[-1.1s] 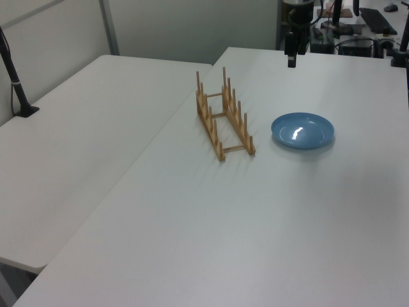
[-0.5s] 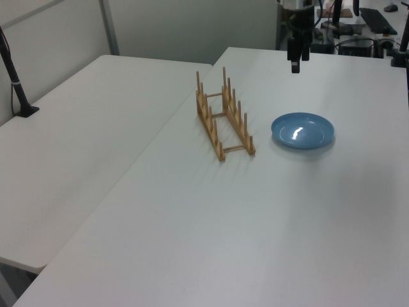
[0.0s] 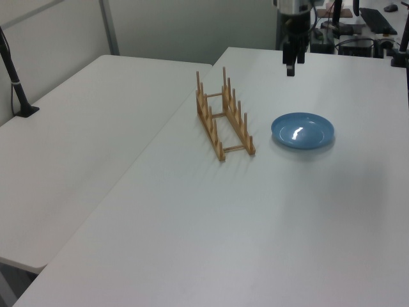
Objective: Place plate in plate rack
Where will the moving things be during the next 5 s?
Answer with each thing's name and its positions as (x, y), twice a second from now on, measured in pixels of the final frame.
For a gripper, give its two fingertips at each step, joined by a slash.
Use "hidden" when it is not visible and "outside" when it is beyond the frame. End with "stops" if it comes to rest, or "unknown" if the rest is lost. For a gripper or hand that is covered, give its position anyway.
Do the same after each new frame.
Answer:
blue plate: (303, 130) (303, 130) (303, 130) (303, 131) (302, 131) (298, 130) (283, 100) (259, 56) (239, 40) (228, 32) (223, 39)
gripper: (300, 64)/(291, 76) (295, 81)/(291, 93) (292, 98)/(293, 108) (293, 114)/(295, 121) (294, 118)/(294, 120) (293, 117)/(294, 118) (289, 72)/(289, 73) (266, 29)/(266, 31) (248, 13)/(247, 14) (240, 2)/(240, 4) (234, 12)/(234, 14)

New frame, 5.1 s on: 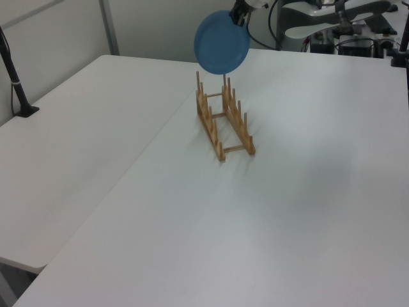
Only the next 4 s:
blue plate: (222, 42) (220, 47) (218, 51) (217, 57) (216, 62) (214, 70) (212, 74) stops
gripper: (233, 14)/(232, 16) (231, 16)/(231, 17) (227, 24)/(227, 25) (225, 29)/(225, 31) (224, 34)/(224, 36) (222, 41)/(222, 42) (221, 35)/(216, 56) (217, 50)/(201, 66) (263, 72)/(248, 84)

